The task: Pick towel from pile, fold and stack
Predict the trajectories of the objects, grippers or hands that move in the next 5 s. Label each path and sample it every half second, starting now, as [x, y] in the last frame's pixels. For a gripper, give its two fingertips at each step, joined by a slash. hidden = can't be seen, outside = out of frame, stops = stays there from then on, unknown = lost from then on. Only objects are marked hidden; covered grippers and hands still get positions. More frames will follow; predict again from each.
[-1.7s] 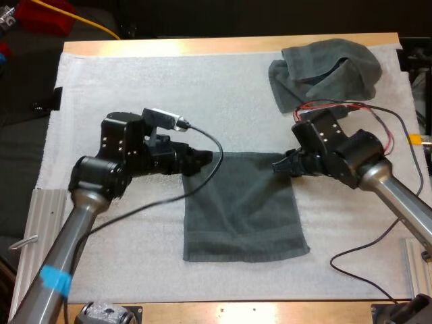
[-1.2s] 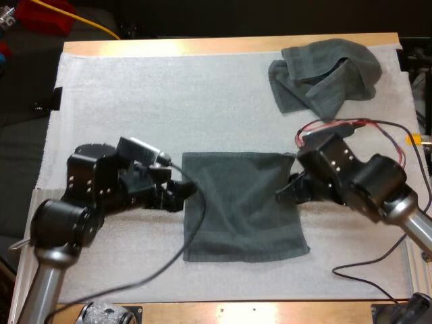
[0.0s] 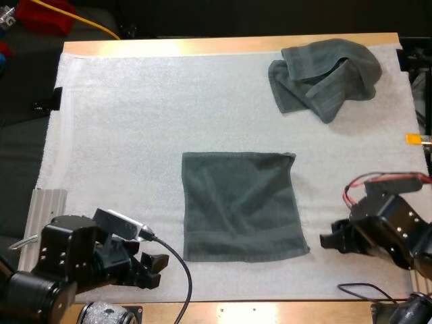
robot's left gripper: [141, 247]/[168, 254] [140, 260]/[168, 264] [140, 260]/[168, 264] [140, 260]/[168, 264] [140, 260]/[168, 264] [140, 260]/[168, 264] [144, 246]/[170, 251] [167, 245]/[190, 246] [178, 243]/[200, 241] [184, 250]/[205, 246] [194, 254]/[212, 247]
robot's right gripper: [334, 228]/[363, 214] [316, 248]/[341, 236] [302, 253]/[325, 248] [301, 245]/[319, 247] [293, 243]/[309, 245] [294, 244]/[306, 246] [301, 245]/[302, 245] stops

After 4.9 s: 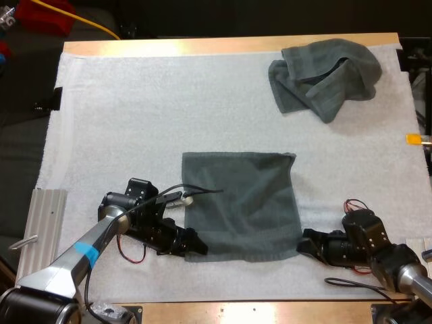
dark gray towel: [241, 207] [241, 207] [241, 207] [240, 209] [239, 217] [238, 216] [238, 211] [238, 203] [237, 198] stops
robot's left gripper: [193, 254]/[211, 247] [197, 257]/[208, 252] [201, 254]/[202, 254] [197, 250]/[198, 250] [188, 262]/[188, 262] [190, 255]/[190, 255] [199, 235]/[200, 235] [200, 214]/[201, 214] [194, 192]/[194, 192] [190, 198]/[192, 198] [182, 192]/[204, 190]
robot's right gripper: [301, 245]/[302, 245] [301, 245]/[302, 245] [299, 246]/[300, 246] [296, 247]/[296, 247] [300, 250]/[301, 250] [298, 245]/[299, 245] [291, 213]/[291, 213] [287, 191]/[287, 191] [293, 177]/[294, 177] [289, 174]/[290, 175] [280, 157]/[294, 162]

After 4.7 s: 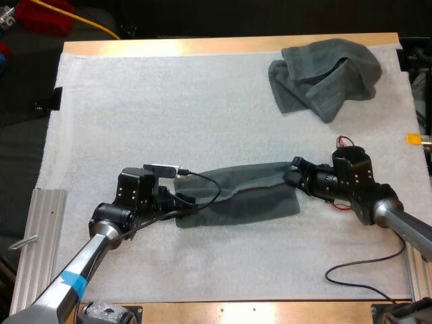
robot's left gripper: [184, 198]/[199, 196] [185, 187]/[208, 185] [191, 180]/[212, 181] [179, 195]/[201, 199] [170, 215]/[191, 221] [168, 220]/[190, 226] [169, 220]/[191, 226] [168, 226]/[190, 231] stops
robot's right gripper: [287, 172]/[291, 173] [279, 150]/[292, 154] [279, 148]/[292, 151] [286, 163]/[301, 164] [295, 182]/[312, 181] [317, 183]/[340, 178] [328, 183]/[347, 182] [312, 184]/[327, 183] [290, 183]/[304, 184] [274, 186]/[287, 187] [285, 190]/[286, 190]

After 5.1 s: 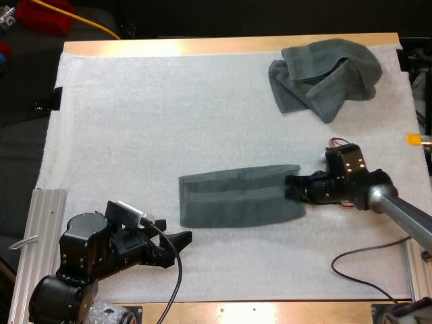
dark gray towel: [241, 197] [266, 199] [263, 199] [252, 200] [248, 201] [244, 202] stops
robot's right gripper: [291, 190]/[292, 190] [327, 195]/[328, 195] [290, 183]/[291, 182] [254, 191]/[255, 191] [242, 194]/[243, 194] [236, 201]/[238, 202] [211, 199]/[225, 199] [207, 211]/[222, 210] [210, 200]/[226, 197] [237, 200]/[256, 192] [257, 206]/[276, 195]

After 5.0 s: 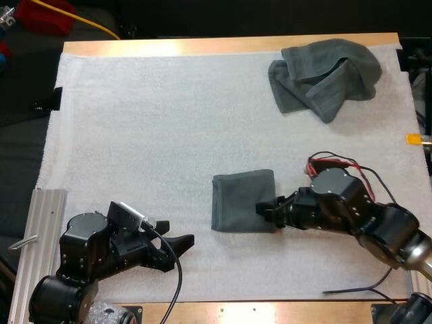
dark gray towel: [244, 202] [244, 202] [244, 202] [244, 202] [244, 202] [244, 202] [245, 202] [247, 203] [234, 200] [197, 193] [157, 190]
robot's left gripper: [172, 228]/[193, 236] [157, 218]/[183, 221] [184, 209]/[207, 208] [198, 204]/[217, 202] [210, 203]/[226, 194] [216, 201]/[232, 189] [229, 210]/[250, 201] [237, 209]/[245, 205] [237, 208]/[238, 207] [187, 191]/[188, 191] [138, 187]/[140, 187]
robot's right gripper: [257, 206]/[276, 195] [272, 213]/[293, 202] [272, 213]/[293, 202] [273, 212]/[294, 201] [275, 209]/[296, 199] [275, 208]/[297, 198] [275, 208]/[297, 198] [275, 208]/[297, 198] [274, 208]/[296, 198] [271, 206]/[293, 196] [270, 208]/[290, 198]

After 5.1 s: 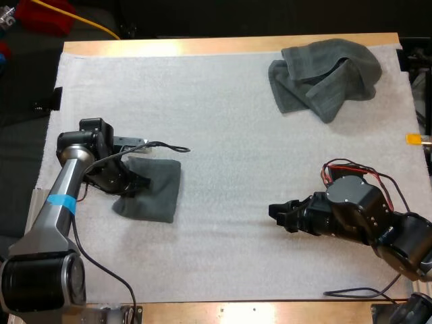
dark gray towel: [149, 190] [121, 188] [114, 182] [111, 182] [108, 184] stops
robot's left gripper: [133, 187]/[134, 187] [105, 187]/[106, 187] [97, 177]/[98, 177] [81, 184]/[104, 176] [60, 163]/[84, 154] [84, 148]/[110, 143] [93, 167]/[127, 163] [99, 166]/[133, 162] [99, 168]/[133, 165] [90, 176]/[126, 173] [86, 207]/[123, 206]
robot's right gripper: [269, 209]/[290, 199] [268, 211]/[288, 200] [268, 211]/[288, 201] [268, 211]/[288, 200] [268, 211]/[288, 200] [268, 211]/[288, 200] [268, 211]/[288, 200] [294, 184]/[316, 174] [356, 176]/[382, 173] [387, 192]/[417, 190] [401, 205]/outside

